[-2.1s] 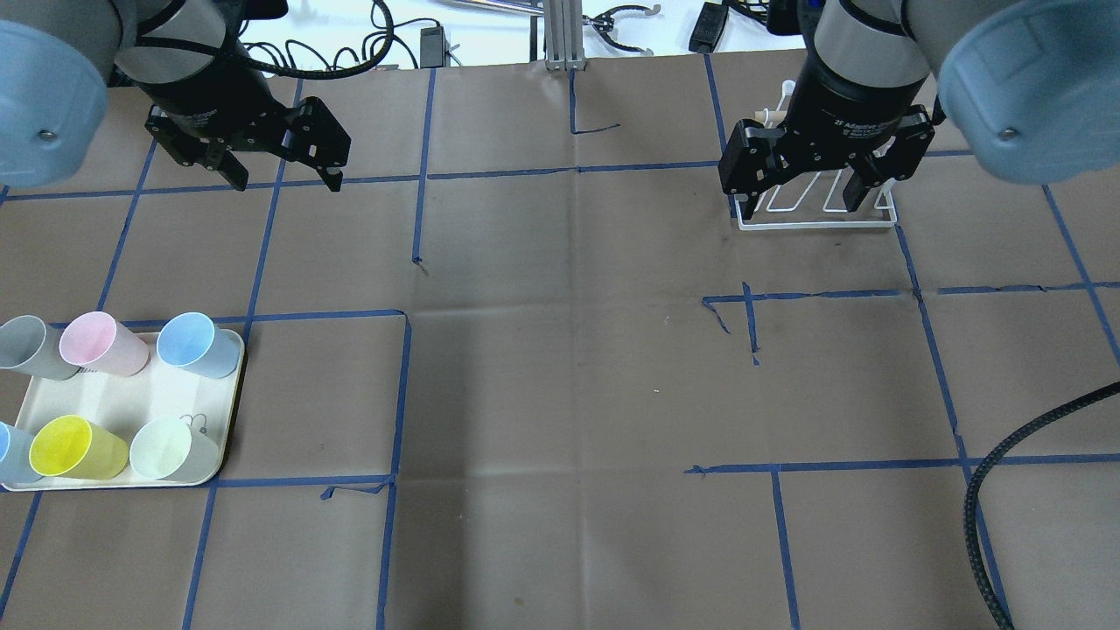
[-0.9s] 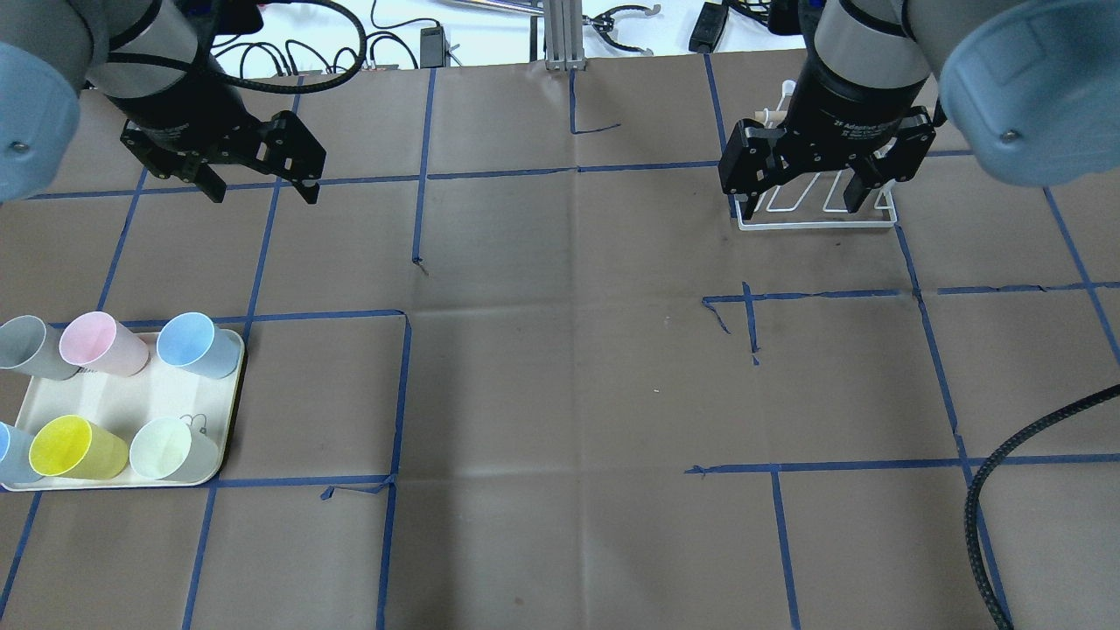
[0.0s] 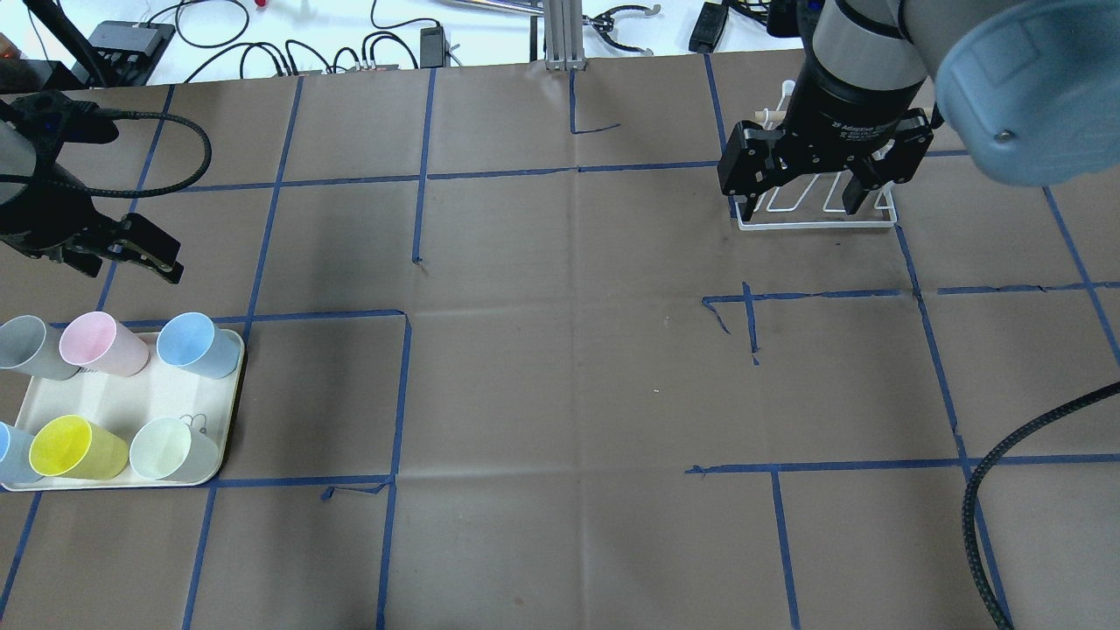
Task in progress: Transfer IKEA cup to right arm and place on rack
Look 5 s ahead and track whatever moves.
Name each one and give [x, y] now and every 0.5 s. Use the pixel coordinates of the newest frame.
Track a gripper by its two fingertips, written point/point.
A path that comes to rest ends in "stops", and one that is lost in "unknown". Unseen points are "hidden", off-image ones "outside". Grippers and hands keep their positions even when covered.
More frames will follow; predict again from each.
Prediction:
light blue cup: [198, 345] [198, 345] [198, 345] [198, 345] [198, 345] [196, 346] [170, 327] [119, 257] [141, 156] [236, 109] [329, 104]
robot's left gripper: [102, 271]/[179, 276] [128, 305]/[199, 310] [164, 330]/[230, 331] [186, 345]/[248, 345] [190, 351]/[250, 350] [184, 347]/[226, 347] [194, 327]/[195, 327] [142, 250]/[143, 250] [156, 148]/[158, 149] [248, 110]/[249, 111] [335, 125]/[336, 126]
robot's right gripper: [747, 215]/[841, 209] [746, 216]/[841, 210] [735, 211]/[829, 214] [678, 221]/[760, 252] [635, 227]/[694, 285] [617, 215]/[653, 290] [611, 223]/[635, 300] stops

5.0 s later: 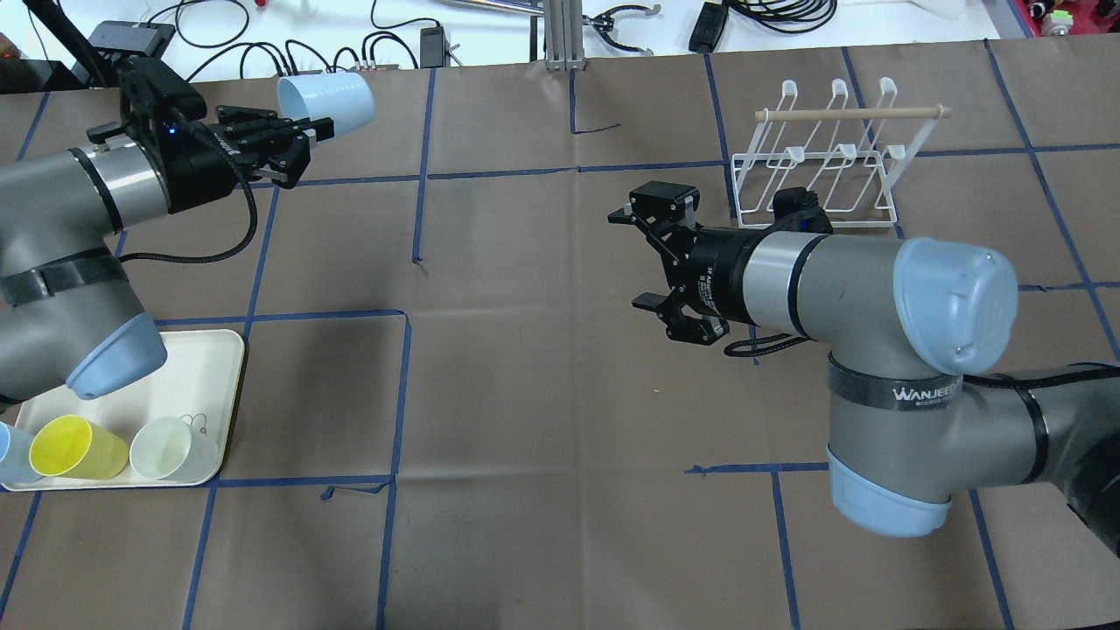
light blue cup: [327, 103] [403, 127] [466, 135] [513, 137] [541, 151] [555, 165] [561, 170] stops
robot's left gripper: [333, 125]/[334, 126] [401, 153]/[402, 154] [465, 162]/[466, 163] [517, 161]/[518, 162] [544, 176]/[545, 177] [556, 191]/[557, 192] [561, 198]/[562, 199] stops
robot's right gripper: [616, 219]/[637, 296] [619, 187]/[639, 265] [620, 171]/[639, 249] [620, 180]/[639, 256] [622, 166]/[640, 238] [615, 134]/[631, 207] [602, 131]/[613, 205] [581, 139]/[592, 212] [575, 136]/[586, 209] [565, 137]/[577, 209] [559, 139]/[571, 207]

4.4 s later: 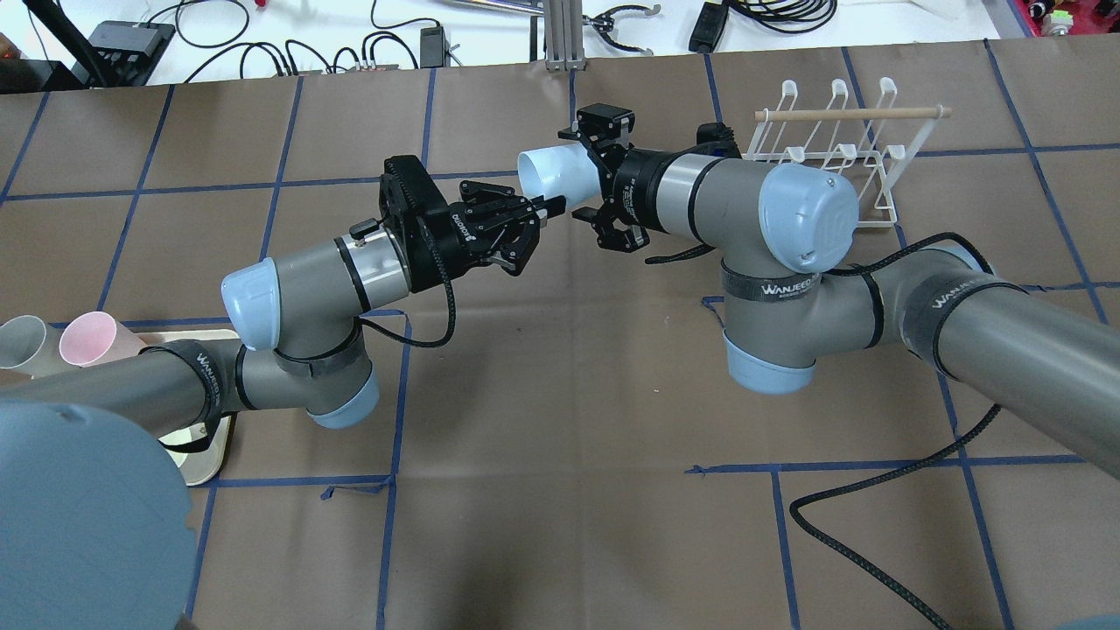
light blue cup: [563, 173] [563, 174] [563, 175] [565, 174] [568, 167] [597, 153] [674, 111] [744, 57] [787, 39] [804, 44] [801, 58]
robot's left gripper: [564, 200]/[565, 201] [564, 199]/[565, 200] [564, 197]/[565, 198] [557, 185]/[563, 192] [535, 170]/[559, 194] [447, 141]/[489, 181] [375, 105]/[418, 134] [358, 81]/[410, 84] [338, 124]/[403, 119] [289, 197]/[368, 193] [258, 226]/[346, 219]
robot's right gripper: [566, 137]/[578, 209] [560, 138]/[572, 208] [556, 146]/[565, 198] [555, 146]/[564, 197] [556, 140]/[565, 192] [587, 119]/[600, 169] [658, 74]/[689, 105] [724, 20]/[771, 23] [775, 3]/outside [782, 21]/[828, 18] [777, 45]/[821, 42]

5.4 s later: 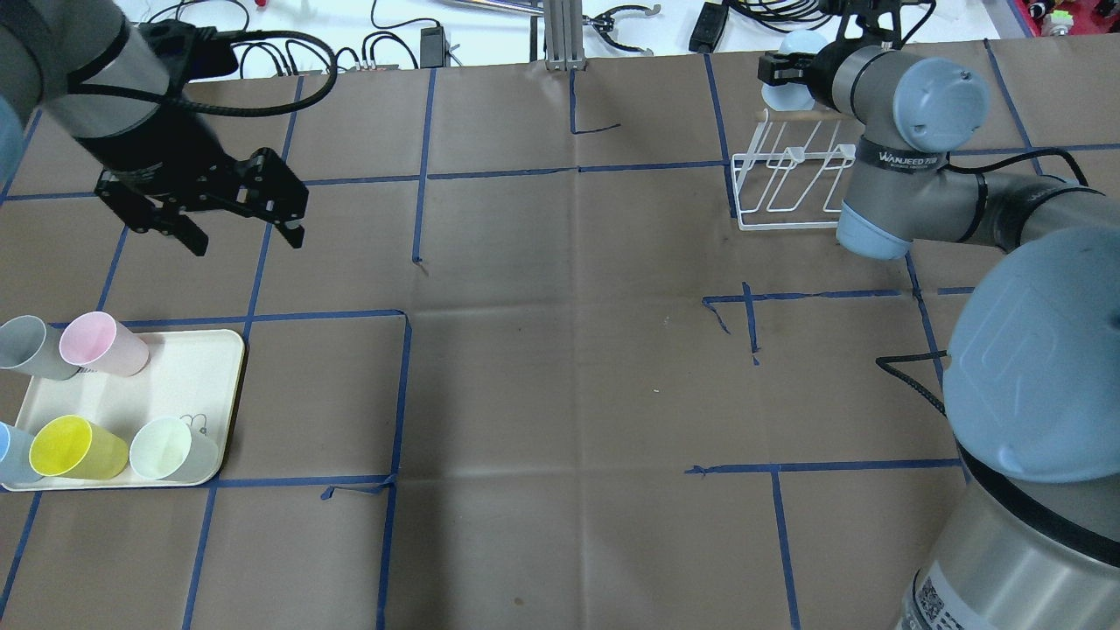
light blue cup: [795, 74] [784, 108] [784, 108] [784, 108] [784, 108] [784, 108] hidden [784, 108] stops
pale greenish-white cup: [173, 450] [173, 450] [173, 450] [173, 450] [173, 450] [173, 450] [168, 452] [155, 430] [137, 331] [174, 198] [241, 167]
robot's left gripper: [207, 252]/[295, 244] [101, 360]/[184, 349] [75, 406]/[157, 395] [118, 421]/[193, 411] [155, 441]/[224, 432] [160, 446]/[223, 439] [174, 455]/[198, 453] [175, 440]/[177, 440] [154, 340]/[156, 340] [177, 197]/[178, 197] [260, 140]/[261, 140]
robot's right gripper: [769, 58]/[813, 55] [762, 58]/[823, 54] [766, 45]/[828, 40] outside outside outside/[775, 39] [659, 7]/[691, 77] [652, 50]/[670, 123] [648, 64]/[666, 134] stops

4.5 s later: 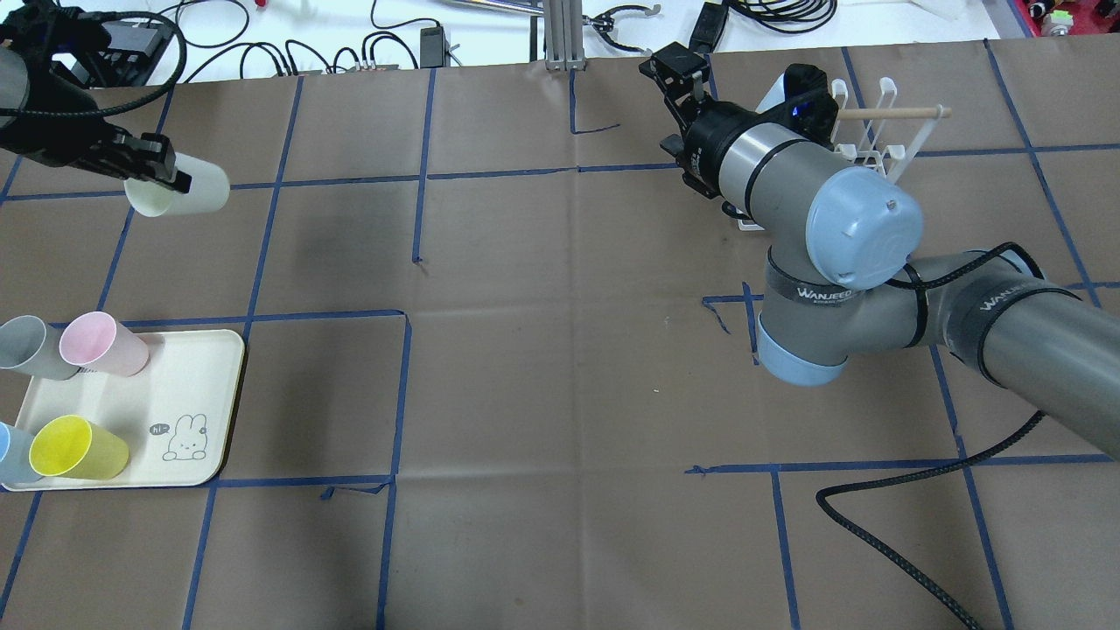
pale greenish-white cup: [179, 185] [248, 165] [317, 145] [387, 127] [475, 146] [533, 160] [546, 161] stops
robot's left gripper: [185, 187]/[186, 187] [268, 140]/[269, 140] [330, 132]/[331, 133] [386, 158]/[387, 159] [471, 176]/[472, 177] [539, 196]/[540, 197] stops
robot's right gripper: [649, 68]/[666, 138] [650, 73]/[667, 142] [650, 70]/[669, 139] [652, 58]/[670, 128] [652, 52]/[670, 122] [638, 64]/[656, 133] [631, 91]/[643, 161] [606, 122]/[620, 190] [581, 115]/[598, 184] [564, 117]/[583, 186] [552, 112]/[572, 181]

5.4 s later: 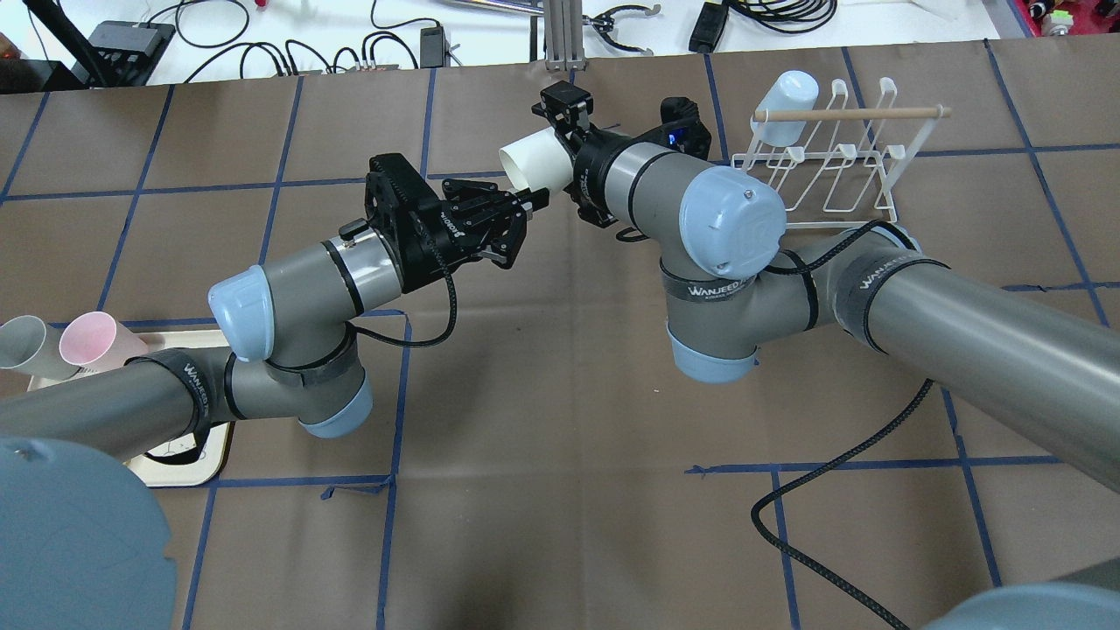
pale greenish-white cup: [546, 159] [545, 160] [543, 161] [542, 163] [542, 162] [583, 139] [700, 95] [817, 52] [892, 28] [894, 38] [896, 47]
robot's left gripper: [547, 192]/[548, 193] [548, 193]/[549, 194] [545, 189]/[549, 193] [530, 177]/[550, 195] [488, 165]/[533, 205] [404, 167]/[448, 204] [357, 126]/[402, 148] [342, 113]/[396, 114] [333, 166]/[397, 165] [289, 188]/[364, 182] [260, 196]/[344, 188]
robot's right gripper: [542, 111]/[562, 178] [539, 126]/[555, 173] [536, 128]/[555, 171] [535, 126]/[554, 170] [535, 127]/[553, 169] [566, 91]/[586, 132] [691, 39]/[723, 64] [814, 6]/[859, 5] outside outside [874, 17]/[916, 12]

